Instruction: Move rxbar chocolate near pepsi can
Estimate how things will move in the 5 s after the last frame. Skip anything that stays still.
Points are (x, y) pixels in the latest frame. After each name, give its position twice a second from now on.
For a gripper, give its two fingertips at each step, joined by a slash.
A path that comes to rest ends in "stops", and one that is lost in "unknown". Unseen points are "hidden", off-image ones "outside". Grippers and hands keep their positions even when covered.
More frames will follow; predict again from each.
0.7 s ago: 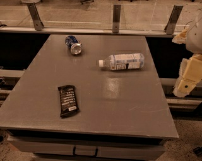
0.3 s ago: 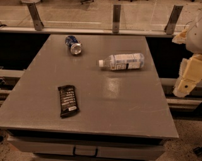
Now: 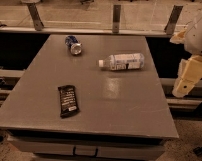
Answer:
robot gripper with yellow fingers: (176, 95)/(170, 41) (146, 97)/(136, 47) (125, 100)/(113, 51) (112, 102)/(100, 54) (102, 102)/(94, 56) (83, 106)/(81, 62) (69, 113)/(71, 69) (60, 120)/(65, 74) (60, 120)/(64, 82) (61, 118)/(63, 89) (61, 116)/(62, 92)

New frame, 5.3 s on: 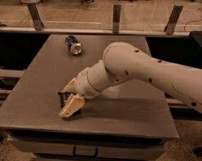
black rxbar chocolate bar: (69, 104) (75, 88) (81, 71) (84, 58) (84, 50) (85, 45) (89, 46) (92, 44) (95, 51) stops
robot gripper with yellow fingers: (61, 115)/(62, 92) (67, 98)/(68, 76) (72, 81)/(74, 59) (75, 67)/(78, 46) (75, 58)/(79, 40) (77, 52)/(81, 37) (80, 52)/(86, 38) (83, 49)/(88, 39) (80, 53)/(92, 32) (82, 53)/(99, 25) (85, 53)/(106, 18)

